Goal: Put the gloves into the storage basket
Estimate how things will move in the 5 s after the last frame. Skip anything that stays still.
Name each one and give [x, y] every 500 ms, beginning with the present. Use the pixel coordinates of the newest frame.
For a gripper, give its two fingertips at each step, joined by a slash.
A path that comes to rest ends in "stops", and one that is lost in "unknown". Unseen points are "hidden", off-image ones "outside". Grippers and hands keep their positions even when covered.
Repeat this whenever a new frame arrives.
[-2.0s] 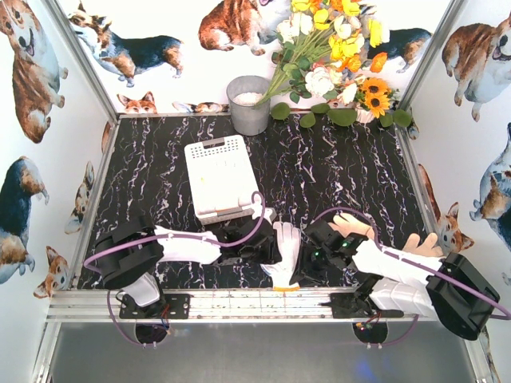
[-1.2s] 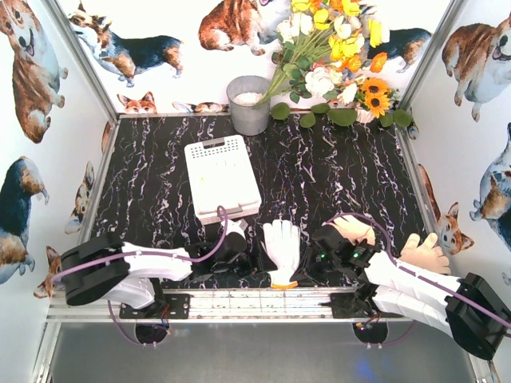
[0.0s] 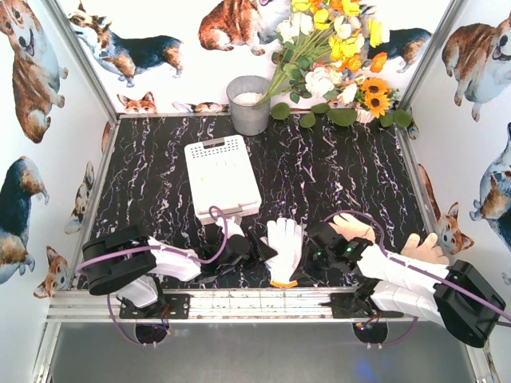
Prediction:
white glove with orange cuff: [283, 251] [282, 249] [280, 241] [258, 210] [235, 179] [223, 159] [227, 163] [225, 173] [224, 183] stops
robot's left gripper: [269, 258]/[276, 253] [272, 256]/[274, 254] [277, 241]/[277, 241] [261, 186]/[261, 186] [224, 160]/[224, 160] [221, 144]/[221, 144] [224, 154]/[224, 154] [218, 176]/[218, 176] [211, 184]/[216, 183] [206, 176]/[216, 174] [204, 175]/[215, 173]
robot's right gripper: [291, 279]/[293, 280] [288, 277]/[289, 278] [284, 260]/[284, 260] [277, 208]/[277, 208] [244, 176]/[244, 176] [232, 163]/[232, 163] [235, 167]/[235, 167] [233, 188]/[233, 188] [235, 200]/[235, 200] [234, 204]/[234, 204] [232, 205]/[232, 205]

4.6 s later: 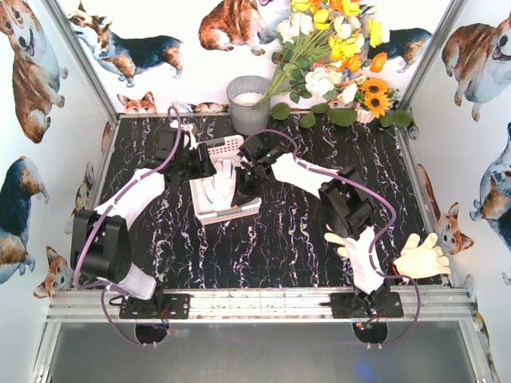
robot's left gripper: [204, 173]/[215, 171] [206, 176]/[215, 175] [212, 172]/[220, 172] [224, 168]/[230, 167] [221, 170]/[226, 169] [220, 162]/[227, 161] [220, 159]/[228, 159] [218, 161]/[220, 161] [214, 161]/[214, 161] [217, 161]/[218, 161] [217, 159]/[218, 159]
robot's right gripper: [233, 205]/[233, 205] [231, 206]/[235, 206] [236, 194]/[248, 195] [257, 192]/[268, 194] [263, 193]/[274, 195] [266, 191]/[277, 194] [270, 197]/[280, 200] stops

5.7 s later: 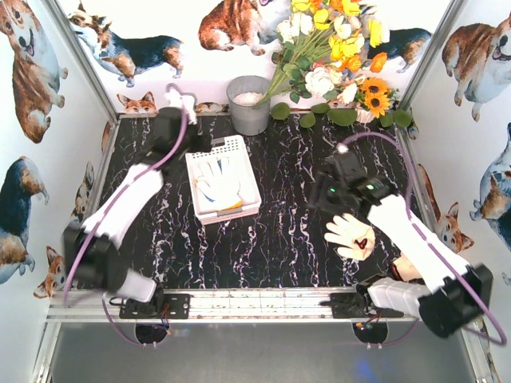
cream glove with red cuff: [351, 236] [351, 236] [351, 236] [337, 236] [310, 234] [302, 234] [302, 234] [302, 234] [307, 232] stops
robot's left gripper: [191, 135]/[211, 137] [156, 186]/[185, 185] [151, 191]/[180, 189] [151, 190]/[181, 188] [151, 190]/[181, 188] [200, 197]/[225, 200] [275, 220]/[291, 224] [288, 231]/[296, 232] [297, 234]/[300, 234] [293, 231]/[295, 232] [293, 231]/[295, 232]
robot's right gripper: [306, 204]/[319, 208] [339, 229]/[353, 235] [335, 238]/[345, 243] [328, 238]/[328, 238] [282, 226]/[290, 230] [315, 216]/[331, 222] [307, 234]/[327, 239] [305, 243]/[320, 247] [319, 243]/[333, 249] [342, 246]/[357, 256] [312, 235]/[333, 242]

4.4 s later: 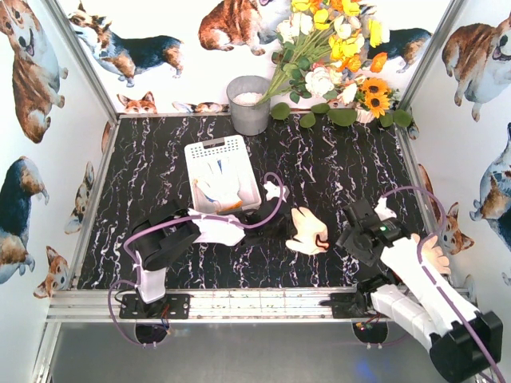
cream glove with red cuff: [307, 231] [307, 231] [307, 232] [307, 234] [305, 235] [300, 236] [297, 238] [296, 240] [293, 241] [279, 242] [271, 242]
robot's left gripper: [293, 232]/[296, 232] [293, 231]/[295, 232] [292, 231]/[294, 232] [291, 231]/[294, 232] [290, 225]/[292, 225] [285, 220]/[295, 223] [298, 235]/[304, 236] [306, 251]/[309, 252] [291, 255]/[294, 255] [272, 256]/[277, 257] [261, 232]/[286, 240]
robot's right gripper: [343, 247]/[357, 257] [316, 235]/[337, 243] [311, 238]/[333, 244] [327, 248]/[333, 251] [323, 254]/[325, 255] [312, 251]/[325, 258] [311, 249]/[318, 254] [316, 258]/[319, 259] [305, 264]/[307, 265] [286, 267]/[289, 268] [296, 242]/[316, 252]

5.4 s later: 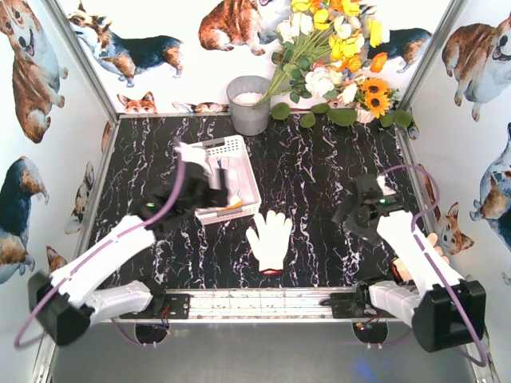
cream glove with red cuff: [421, 258] [421, 258] [421, 258] [400, 246] [370, 230] [335, 216] [290, 216] [274, 233] [273, 242] [270, 239] [264, 231]
robot's left gripper: [205, 192]/[233, 193] [140, 197]/[169, 191] [141, 203]/[169, 196] [140, 203]/[168, 197] [152, 198]/[178, 195] [208, 197]/[231, 202] [241, 198]/[263, 211] [249, 208]/[266, 230] [272, 224]/[278, 236] [263, 228]/[263, 228] [258, 221]/[258, 221]
robot's right gripper: [338, 225]/[362, 240] [388, 231]/[407, 254] [400, 245]/[413, 268] [395, 255]/[399, 262] [375, 237]/[375, 237] [329, 214]/[329, 214] [290, 211]/[290, 211] [282, 233]/[282, 233] [279, 240]/[279, 240] [277, 229]/[287, 233] [295, 217]/[301, 233]

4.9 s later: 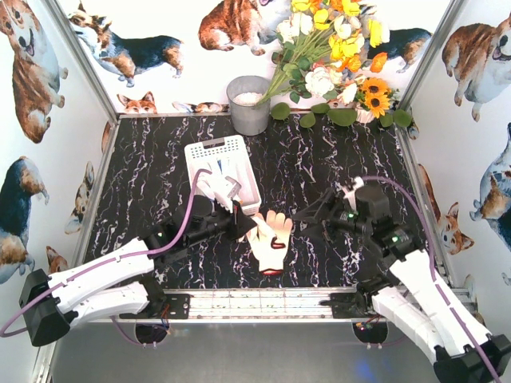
cream glove with red cuff: [263, 232] [267, 229] [267, 228] [267, 229] [267, 228] [272, 224] [279, 220] [293, 213] [301, 242] [305, 259] [305, 259]
robot's left gripper: [258, 223]/[258, 223] [261, 220]/[261, 220] [263, 218]/[263, 218] [261, 222]/[261, 222] [262, 217]/[262, 217] [268, 215]/[268, 215] [271, 217]/[271, 217] [292, 204]/[293, 205] [279, 231]/[289, 241] [276, 248]/[287, 248] [281, 251]/[286, 251]
robot's right gripper: [292, 217]/[300, 230] [284, 220]/[290, 236] [282, 227]/[284, 235] [286, 228]/[286, 228] [283, 226]/[285, 236] [283, 223]/[283, 226] [294, 216]/[294, 216] [311, 211]/[311, 211] [316, 264]/[316, 264] [315, 276]/[315, 276] [314, 276]/[314, 276]

